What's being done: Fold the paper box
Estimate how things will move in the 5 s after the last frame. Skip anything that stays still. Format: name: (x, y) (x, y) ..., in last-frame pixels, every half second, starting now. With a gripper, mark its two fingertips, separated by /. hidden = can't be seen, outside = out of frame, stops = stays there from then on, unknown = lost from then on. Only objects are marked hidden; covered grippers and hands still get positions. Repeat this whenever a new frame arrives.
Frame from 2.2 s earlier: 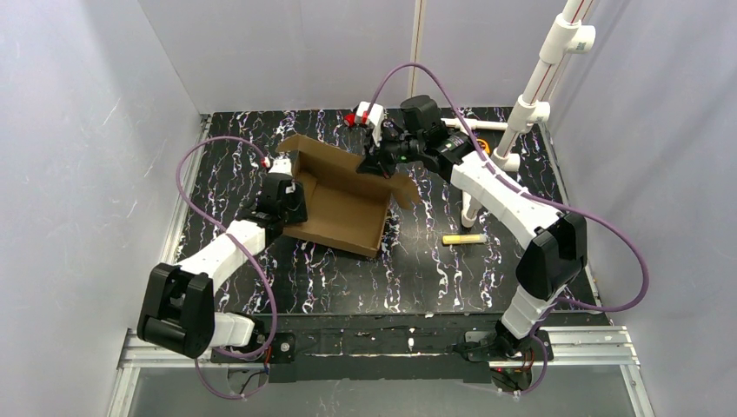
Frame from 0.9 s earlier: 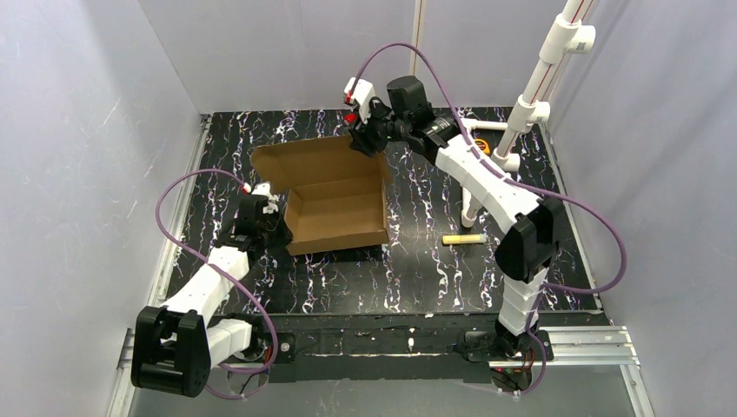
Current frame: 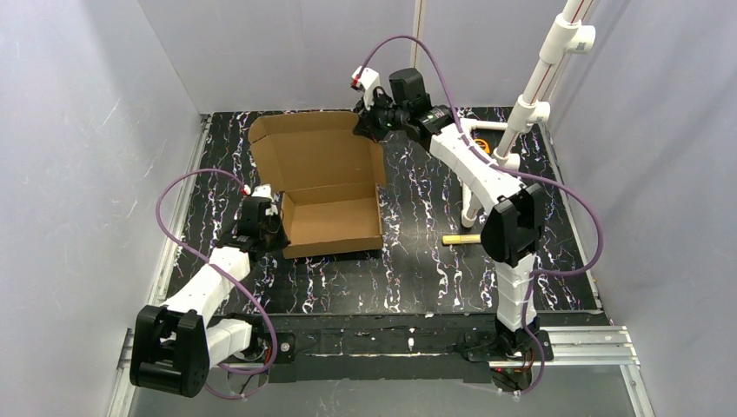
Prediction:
brown cardboard box: (322, 183) (325, 183) (324, 184) (324, 185) (325, 185) (326, 185) (323, 188) (322, 192) (325, 195) (329, 198) (330, 199)
robot's left gripper: (286, 237)/(286, 237) (276, 222)/(294, 219) (273, 214)/(297, 210) (272, 218)/(295, 212) (276, 202)/(293, 201) (282, 206)/(288, 205) (286, 209)/(286, 209) (274, 216)/(296, 216) (267, 212)/(291, 207) (255, 209)/(286, 204) (270, 221)/(299, 219)
robot's right gripper: (354, 130)/(354, 130) (361, 141)/(361, 141) (361, 150)/(361, 150) (360, 153)/(360, 153) (359, 155)/(359, 155) (358, 157)/(358, 156) (359, 158)/(359, 158) (359, 160)/(359, 160) (359, 160)/(359, 160) (367, 138)/(384, 111) (403, 220)/(395, 182)

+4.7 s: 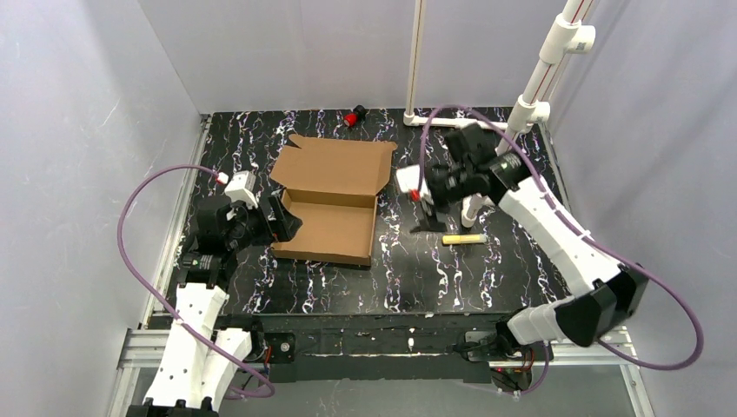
yellow stick: (463, 240) (463, 240) (463, 240) (465, 242) (443, 239) (374, 229) (352, 224) stops
robot's left gripper: (271, 221)/(300, 220) (273, 226)/(301, 225) (268, 226)/(297, 224) (268, 226)/(297, 224) (266, 226)/(295, 224) (259, 228)/(290, 225) (259, 227)/(290, 224) (262, 223)/(293, 222) (262, 223)/(292, 222) (265, 227)/(295, 225) (278, 195)/(305, 191)
robot's right gripper: (409, 231)/(400, 193) (460, 278)/(454, 249) (455, 258)/(453, 232) (455, 251)/(455, 240) (428, 244)/(429, 236) (343, 228)/(347, 212) (407, 239)/(403, 205) (478, 271)/(489, 241) (514, 260)/(540, 239) (514, 257)/(542, 239) (487, 278)/(497, 251)

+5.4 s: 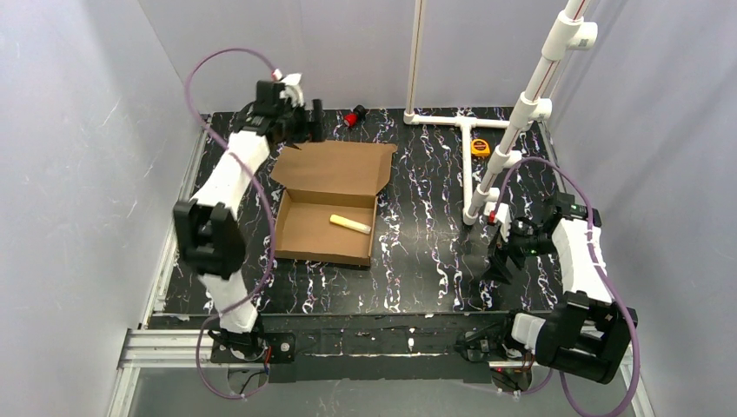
red and black knob: (355, 115) (355, 115) (355, 115) (355, 115) (357, 118) (363, 123) (372, 133) (377, 137) (376, 133) (373, 121) (341, 154)
robot's left gripper: (299, 134)/(326, 135) (330, 111)/(352, 114) (336, 120)/(353, 115) (338, 112)/(350, 105) (344, 116)/(351, 112) (353, 121)/(359, 118) (364, 138)/(372, 136) (366, 140)/(375, 140) (367, 140)/(374, 140) (356, 117)/(364, 118) (311, 187)/(320, 187)

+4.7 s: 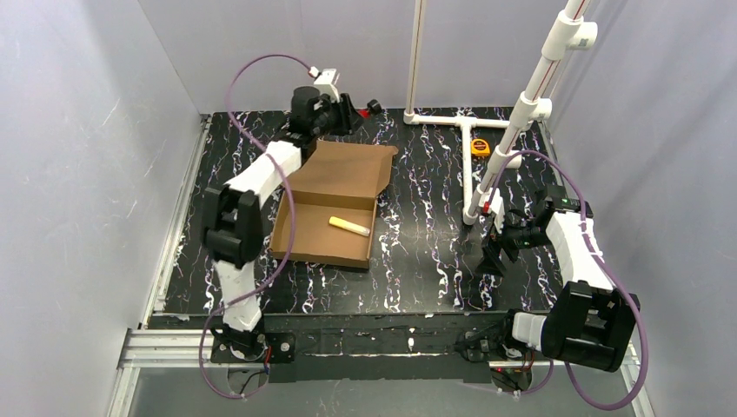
brown cardboard box: (329, 202) (329, 202) (329, 202) (329, 202) (329, 202) (329, 202) (329, 202) (331, 200) (335, 200) (340, 204) (346, 207)
yellow stick: (349, 226) (349, 226) (349, 226) (349, 226) (349, 226) (349, 226) (349, 226) (355, 226) (365, 227) (375, 229) (385, 230)
red and black knob: (368, 111) (324, 179) (316, 217) (311, 232) (306, 238) (299, 235) (293, 232) (301, 238) (328, 246) (363, 248) (397, 250)
robot's left gripper: (356, 117)/(363, 118) (311, 188)/(320, 188) (302, 227)/(311, 226) (289, 225)/(318, 221) (272, 205)/(305, 210) (257, 219)/(291, 223) (252, 219)/(287, 222) (252, 219)/(288, 222) (251, 218)/(286, 222) (248, 207)/(270, 193) (271, 202)/(280, 192)
robot's right gripper: (474, 270)/(482, 244) (473, 264)/(483, 239) (472, 262)/(483, 237) (472, 262)/(483, 237) (457, 275)/(457, 243) (405, 258)/(406, 226) (372, 163)/(402, 158) (382, 168)/(401, 173) (379, 161)/(379, 161) stops

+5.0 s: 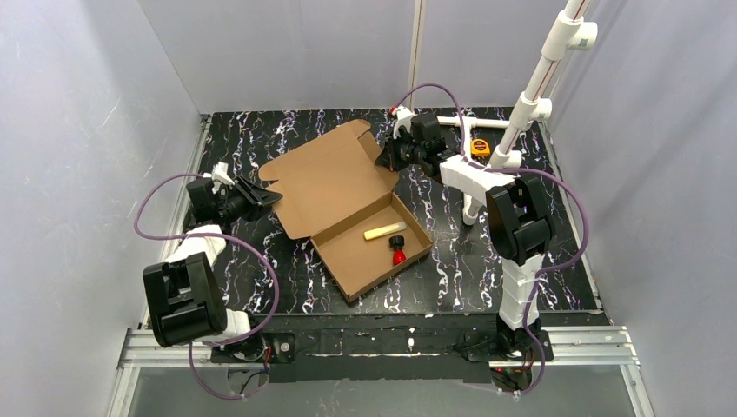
red and black knob: (397, 250) (396, 248) (376, 247) (379, 247) (385, 246) (388, 243) (390, 242) (394, 243) stops
robot's left gripper: (278, 200)/(281, 196) (278, 192)/(278, 192) (272, 188)/(272, 188) (273, 192)/(273, 192) (273, 192)/(273, 192) (274, 191)/(274, 191) (290, 205)/(293, 204) (296, 212)/(301, 210) (299, 217)/(312, 215) (238, 206)/(265, 199) (291, 216)/(294, 214)
robot's right gripper: (377, 160)/(377, 160) (371, 162)/(385, 153) (386, 184)/(396, 155) (397, 210)/(409, 187) (378, 157)/(394, 144) (380, 152)/(380, 152) (389, 154)/(389, 154) (395, 159)/(395, 159) (399, 162)/(399, 162) stops

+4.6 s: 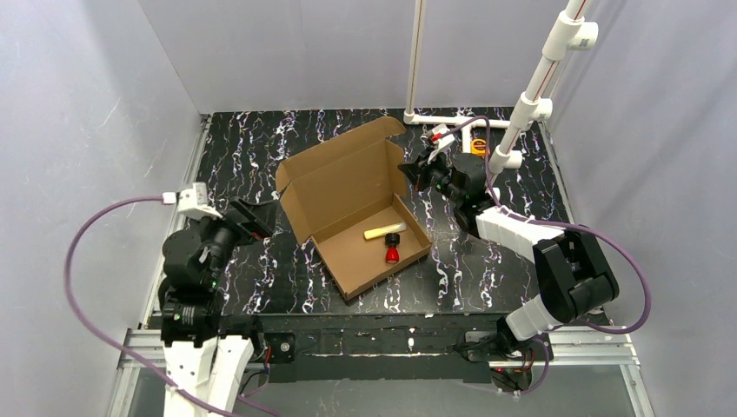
brown cardboard box: (354, 205) (356, 206) (358, 207) (358, 207) (359, 208) (360, 211) (366, 217) (374, 228) (370, 241) (368, 244) (370, 247)
red and black knob: (393, 248) (393, 248) (394, 248) (397, 248) (398, 248) (398, 248) (395, 247) (374, 242) hidden hidden hidden
robot's left gripper: (246, 203)/(276, 198) (285, 218)/(288, 217) (302, 216)/(305, 215) (302, 230)/(306, 228) (305, 222)/(313, 224) (306, 219)/(314, 224) (307, 218)/(315, 226) (309, 226)/(317, 235) (314, 230)/(321, 240) (313, 229)/(322, 239) (329, 235)/(338, 239)
robot's right gripper: (401, 164)/(401, 164) (401, 164)/(401, 164) (400, 165)/(400, 165) (401, 165)/(401, 165) (401, 167)/(401, 167) (403, 172)/(403, 172) (406, 180)/(406, 180) (407, 195)/(407, 195) (407, 218)/(410, 215) (415, 234)/(428, 216) (442, 257)/(447, 235)

